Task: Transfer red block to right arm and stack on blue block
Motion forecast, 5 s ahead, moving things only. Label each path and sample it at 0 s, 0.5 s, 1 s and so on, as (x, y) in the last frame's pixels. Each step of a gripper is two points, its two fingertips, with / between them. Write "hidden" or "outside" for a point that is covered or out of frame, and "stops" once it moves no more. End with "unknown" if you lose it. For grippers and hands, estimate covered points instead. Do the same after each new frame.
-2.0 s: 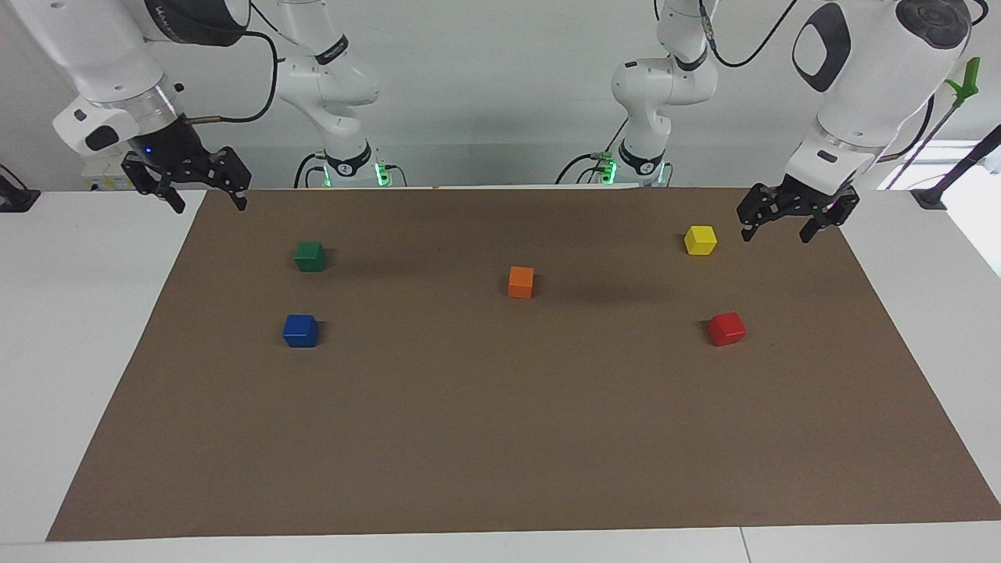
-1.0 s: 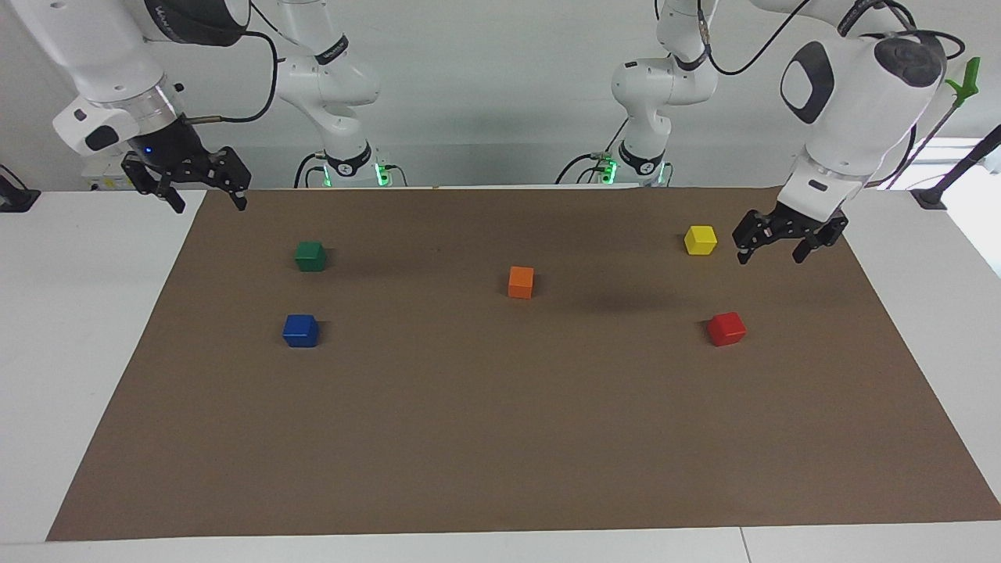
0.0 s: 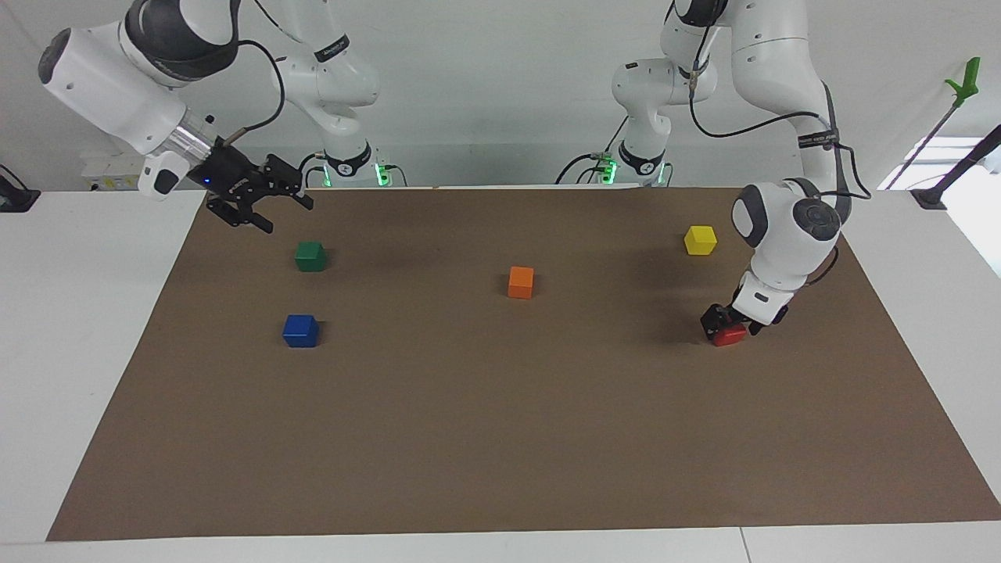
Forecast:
red block: (726, 328) (724, 319) (648, 253) (553, 206) (483, 196) (464, 185) (462, 186) (463, 184) (461, 183) (445, 184) (400, 170)
robot's left gripper: (710, 338)/(750, 333) (712, 332)/(733, 327) (653, 272)/(669, 259) (551, 225)/(556, 204) (482, 217)/(480, 194) (466, 205)/(464, 184) (465, 207)/(463, 187) (466, 205)/(464, 185) (485, 192)/(482, 158) (576, 214)/(575, 186) (692, 237)/(719, 218)
robot's right gripper: (272, 228)/(309, 206) (304, 221)/(319, 185) (357, 213)/(353, 172) (412, 208)/(391, 169) (454, 207)/(424, 173) (473, 204)/(437, 178) (485, 194)/(449, 170) (482, 185)/(460, 170) (477, 182)/(455, 167) (465, 184)/(445, 167) (417, 173)/(407, 151)

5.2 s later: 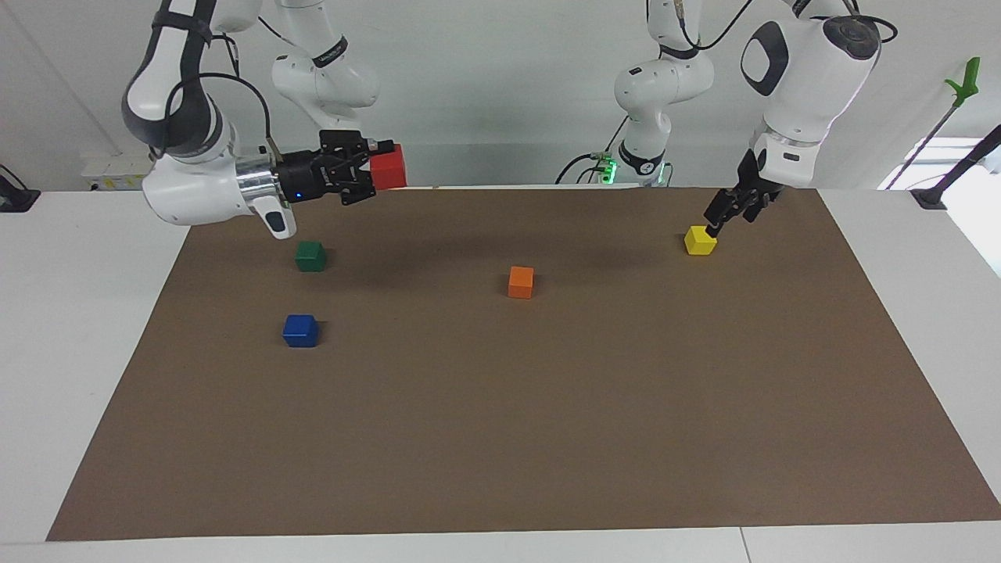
red block: (386, 166) (322, 203) (281, 250) (280, 288) (289, 312) (292, 319) stops
robot's left gripper: (713, 234)/(747, 219) (748, 254)/(796, 243) (732, 251)/(781, 244) (717, 242)/(768, 237) (720, 241)/(771, 237) (726, 247)/(777, 242) (730, 246)/(781, 242) (734, 240)/(786, 236) stops
robot's right gripper: (400, 172)/(396, 149) (324, 206)/(341, 188) (274, 251)/(302, 244) (271, 289)/(299, 285) (279, 310)/(306, 310) (283, 315)/(309, 315) (282, 318)/(308, 319) (275, 316)/(315, 317) (259, 306)/(306, 306) (222, 254)/(277, 250) (211, 200)/(268, 197)

